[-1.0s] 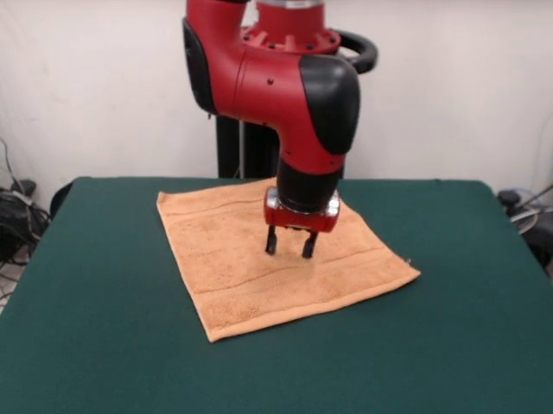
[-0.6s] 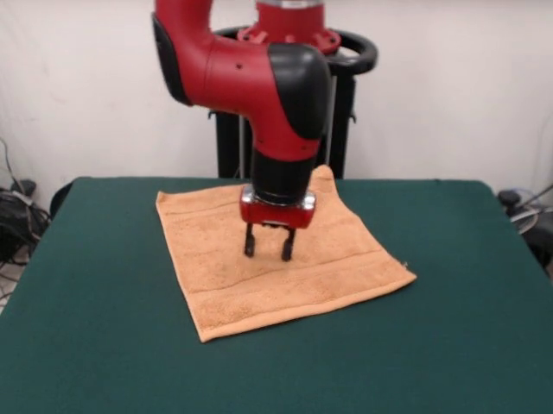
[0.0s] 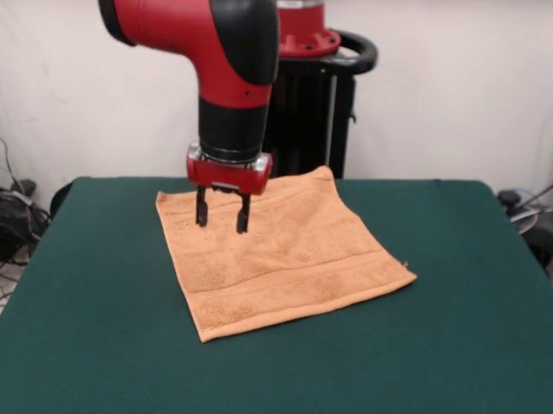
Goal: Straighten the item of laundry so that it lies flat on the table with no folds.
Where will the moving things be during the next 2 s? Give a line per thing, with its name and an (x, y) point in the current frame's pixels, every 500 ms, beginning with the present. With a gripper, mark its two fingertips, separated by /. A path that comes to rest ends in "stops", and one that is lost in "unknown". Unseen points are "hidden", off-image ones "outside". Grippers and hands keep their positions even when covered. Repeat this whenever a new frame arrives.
orange towel: (271, 249) (271, 249) (271, 252) (268, 257) (265, 262)
gripper: (239, 228)/(212, 224) (272, 262)/(244, 260) (290, 309)/(261, 307) (284, 310)/(256, 307) (257, 328)/(228, 323)

